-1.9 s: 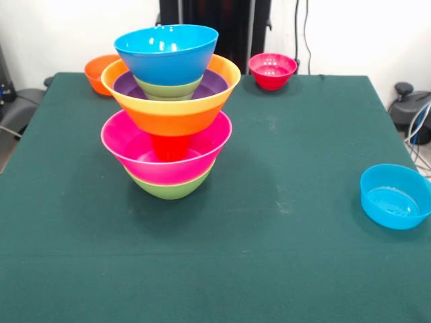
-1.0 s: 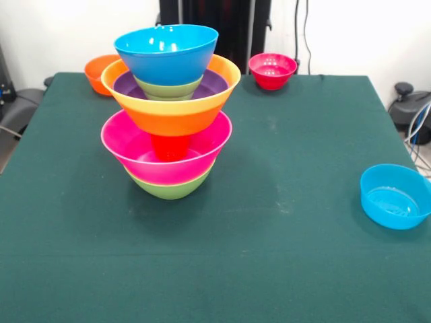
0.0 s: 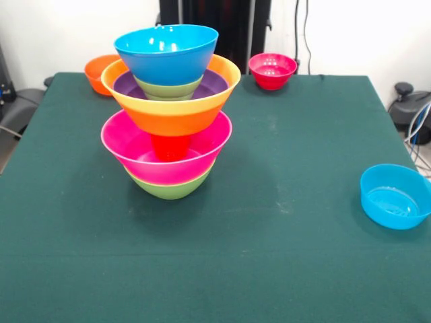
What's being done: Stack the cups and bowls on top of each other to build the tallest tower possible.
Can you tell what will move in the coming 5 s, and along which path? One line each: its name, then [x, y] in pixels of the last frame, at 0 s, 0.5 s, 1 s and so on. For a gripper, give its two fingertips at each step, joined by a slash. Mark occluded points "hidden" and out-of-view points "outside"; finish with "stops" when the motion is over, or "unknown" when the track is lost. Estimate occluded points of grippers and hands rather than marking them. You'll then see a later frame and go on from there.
gripper: outside [253, 4]/[231, 0] [257, 27]/[237, 23] [247, 33]/[229, 28] [254, 32]/[237, 28] [273, 26]/[255, 21] [292, 20]/[275, 15] [312, 31]/[295, 26] [339, 39]/[320, 34] [352, 38]/[331, 32] [363, 44]/[339, 38]

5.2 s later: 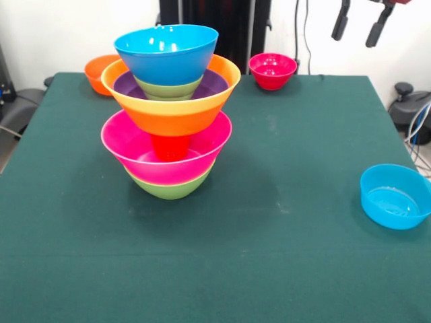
gripper: [368, 46]/[344, 40] [385, 66]/[358, 60] [388, 102]/[359, 96] [371, 127]/[344, 122] [363, 135]/[337, 132] [363, 139]/[338, 135] [373, 140]/[350, 137] [378, 151]/[357, 149] [385, 174]/[364, 172] [396, 180]/[374, 179] [384, 179]/[362, 178]

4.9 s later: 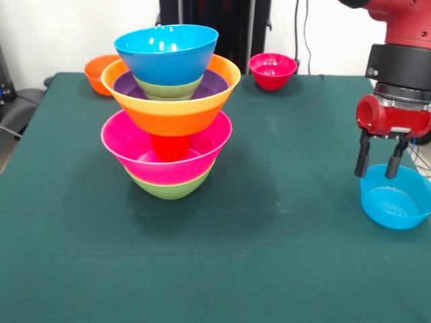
gripper: [389, 179]/[366, 178] [367, 182]/[346, 179] [353, 185]/[332, 183] [351, 186]/[330, 184] [350, 183]/[329, 180] [356, 170]/[335, 167] [366, 168]/[344, 165] [378, 174]/[356, 173] [382, 176]/[359, 176] [375, 179]/[353, 178] [362, 185]/[342, 184]

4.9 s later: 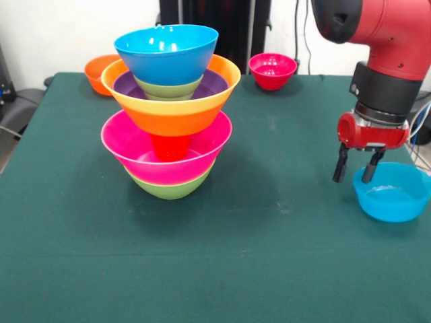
translucent blue bowl: [393, 192] [386, 186] [389, 193] [397, 189] [399, 184] [402, 176] [412, 147] [410, 124] [391, 102] [390, 61] [420, 16]
gripper: [365, 183]/[344, 183] [360, 187]/[340, 187] [362, 186]/[341, 186] [366, 184]/[364, 184] [373, 182]/[373, 182] [377, 175]/[377, 175] [387, 148]/[387, 148] [389, 124]/[389, 124] [354, 102]/[354, 102] [338, 66]/[338, 66] [388, 11]/[388, 11]

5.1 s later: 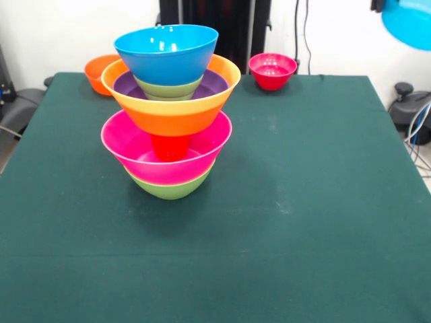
translucent blue bowl: [424, 12] [429, 0] [411, 0] hidden hidden hidden hidden hidden hidden hidden hidden
gripper: [389, 11]/[389, 11] outside outside outside outside outside outside outside outside outside outside

